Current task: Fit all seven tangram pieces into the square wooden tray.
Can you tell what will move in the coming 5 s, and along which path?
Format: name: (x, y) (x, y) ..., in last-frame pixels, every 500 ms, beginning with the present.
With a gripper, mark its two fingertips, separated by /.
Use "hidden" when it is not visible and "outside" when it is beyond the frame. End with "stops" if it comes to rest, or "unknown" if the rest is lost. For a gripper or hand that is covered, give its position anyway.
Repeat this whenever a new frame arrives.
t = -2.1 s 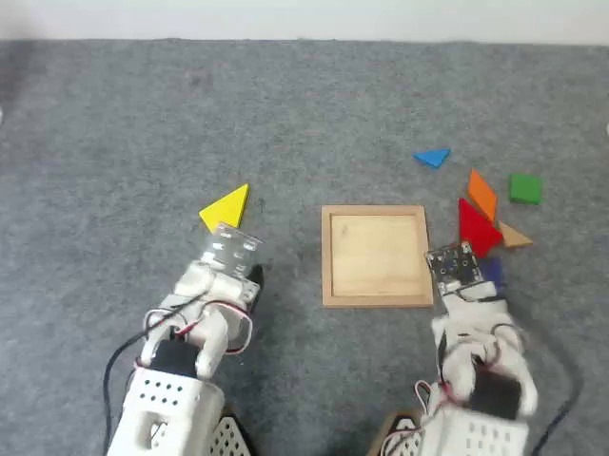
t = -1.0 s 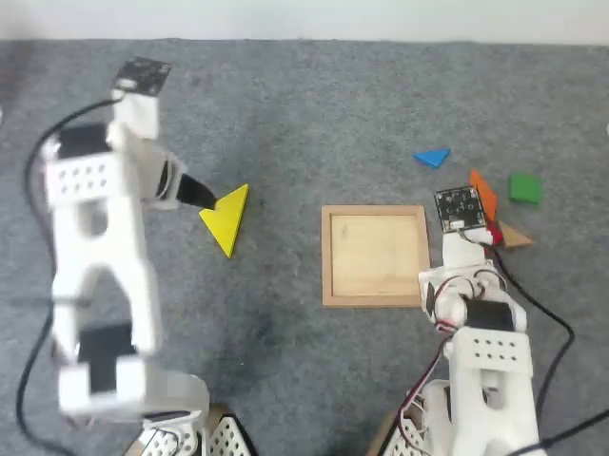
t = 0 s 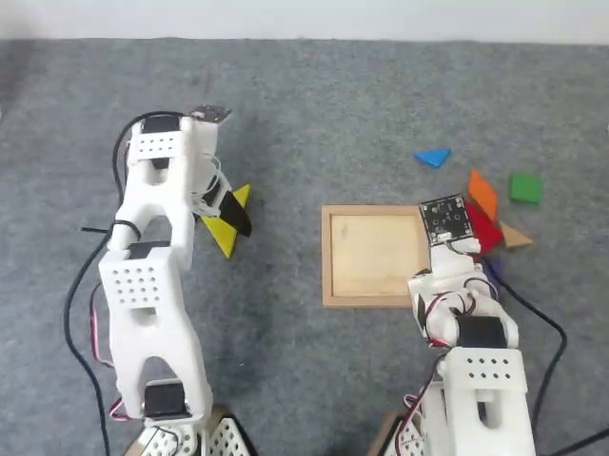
large yellow triangle: (226, 219) (234, 218) (242, 218) (249, 218) (268, 221) (287, 241) (287, 241) (287, 241) (287, 241) (286, 241) (285, 236)
left gripper: (249, 236)/(207, 224) (250, 231)/(218, 221) (251, 227)/(229, 218) (251, 222)/(240, 215) (279, 221)/(267, 215) (293, 253)/(282, 238) (315, 251)/(273, 230) (311, 253)/(270, 229) (309, 258)/(272, 231) (307, 264)/(275, 232) (302, 262)/(277, 228)

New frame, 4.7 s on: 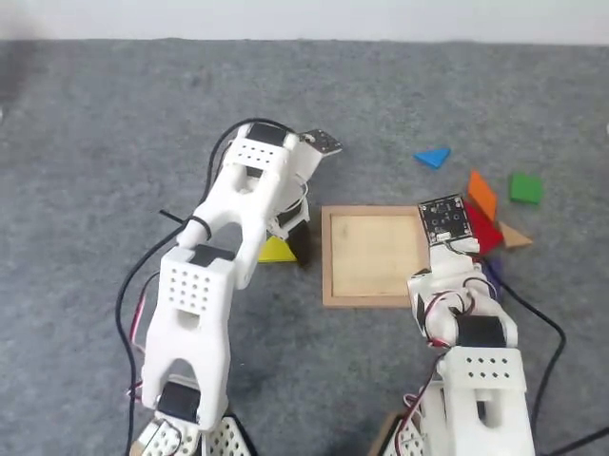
large yellow triangle: (285, 241) (285, 233) (288, 225) (290, 222) (290, 222) (290, 223) (289, 223) (285, 223) (278, 223) (271, 222) (270, 222)
left gripper: (305, 266)/(276, 232) (299, 260)/(277, 225) (298, 235)/(283, 213) (318, 234)/(281, 212) (328, 241)/(277, 215) (326, 239)/(276, 215) (323, 236)/(275, 215) (317, 233)/(271, 214) (310, 230)/(263, 213) (302, 227)/(256, 212) (301, 224)/(254, 213)

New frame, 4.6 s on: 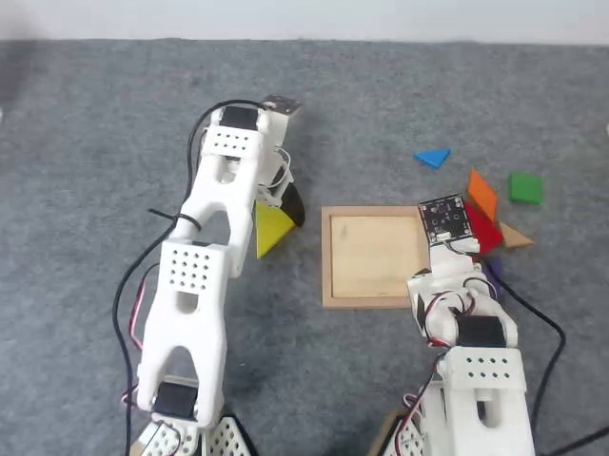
large yellow triangle: (269, 222) (270, 222) (270, 221) (269, 222) (266, 224) (265, 226) (264, 226) (260, 227) (251, 234) stops
left gripper: (301, 226)/(254, 212) (301, 223)/(254, 213) (301, 220)/(253, 214) (300, 222)/(252, 216) (298, 227)/(250, 218) (296, 233)/(249, 220) (294, 237)/(249, 221) (285, 235)/(245, 220) (262, 238)/(231, 220) (257, 247)/(231, 222) (256, 259)/(234, 225)

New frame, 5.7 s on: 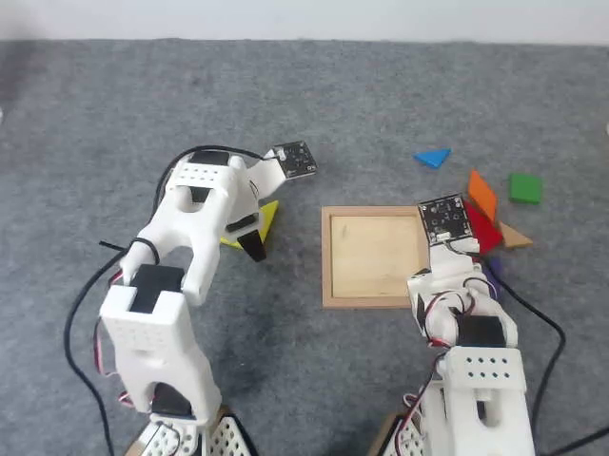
large yellow triangle: (248, 231) (248, 228) (248, 228) (249, 231) (249, 230) (249, 225) (250, 225) (255, 231) (261, 236) stops
left gripper: (261, 260)/(237, 222) (260, 255)/(237, 219) (262, 251)/(238, 219) (265, 249)/(240, 220) (265, 255)/(239, 221) (261, 248)/(240, 218) (259, 246)/(241, 219) (268, 252)/(244, 224) (282, 255)/(249, 228) (291, 257)/(251, 230) (294, 257)/(251, 229)

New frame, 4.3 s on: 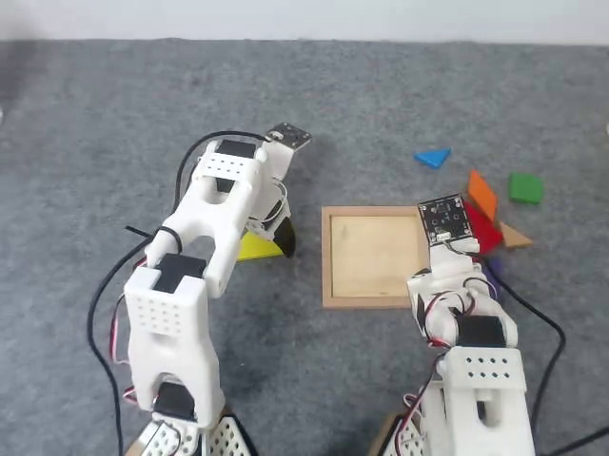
left gripper: (290, 256)/(251, 230) (293, 257)/(251, 229) (296, 257)/(251, 229) (296, 258)/(250, 228) (288, 256)/(251, 229) (280, 248)/(253, 226) (268, 242)/(253, 225) (261, 246)/(248, 228) (276, 248)/(248, 228) (297, 250)/(250, 228) (307, 246)/(250, 229)

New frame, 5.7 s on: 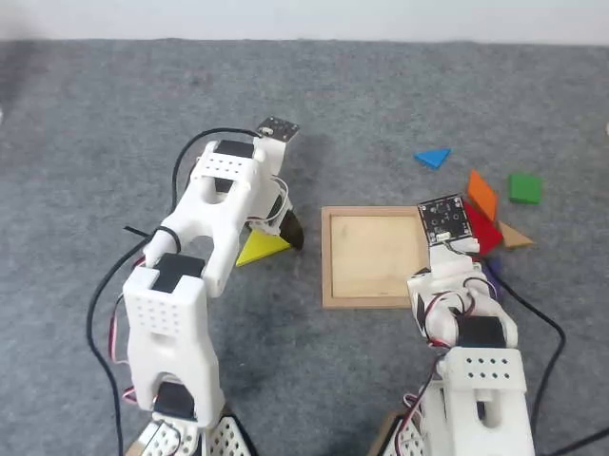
large yellow triangle: (265, 235) (262, 237) (261, 239) (262, 244) (263, 245) (262, 245) (249, 257) stops
left gripper: (301, 249)/(250, 230) (293, 252)/(248, 231) (289, 251)/(247, 231) (285, 243)/(249, 228) (296, 259)/(248, 237) (294, 258)/(248, 237) (286, 252)/(241, 234) (210, 265)/(182, 258) (136, 279)/(124, 283) outside outside
right gripper: (444, 276)/(453, 275) (444, 276)/(453, 275) (444, 276)/(453, 275) (444, 276)/(453, 275) (444, 276)/(453, 275) (444, 276)/(453, 275) (444, 276)/(453, 275) (371, 272)/(378, 267) (293, 268)/(298, 259) (275, 269)/(277, 257) (264, 270)/(264, 256)

